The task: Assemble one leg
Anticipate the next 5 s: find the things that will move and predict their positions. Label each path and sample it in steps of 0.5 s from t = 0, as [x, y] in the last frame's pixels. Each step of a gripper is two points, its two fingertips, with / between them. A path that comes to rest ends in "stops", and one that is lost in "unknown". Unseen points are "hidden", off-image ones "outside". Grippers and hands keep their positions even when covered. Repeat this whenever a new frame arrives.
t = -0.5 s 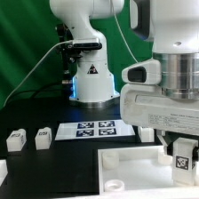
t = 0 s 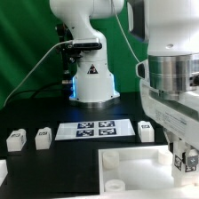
gripper: [178, 155]/[189, 163] [185, 153]/[185, 162] [178, 151]/outside [167, 155]/outside [175, 157]/outside [182, 156]/[192, 164] [189, 156]/[189, 164] [182, 154]/outside [169, 157]/outside [166, 165]/outside [178, 166]/[195, 172]

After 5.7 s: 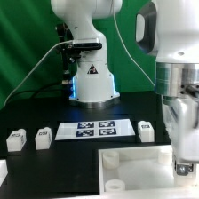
white table leg with tags: [186, 164] [185, 164] [185, 164] [185, 164] [185, 164] [185, 164] [185, 164] [185, 164] [184, 164] [182, 164] [180, 164]
gripper: [180, 164]/[183, 172] [182, 163]/[181, 171] [181, 159]/[187, 171] [182, 148]/outside [174, 150]/outside [173, 149]/outside [173, 150]/outside [169, 151]/outside [165, 154]/outside [171, 156]/[191, 159] [169, 157]/[190, 159]

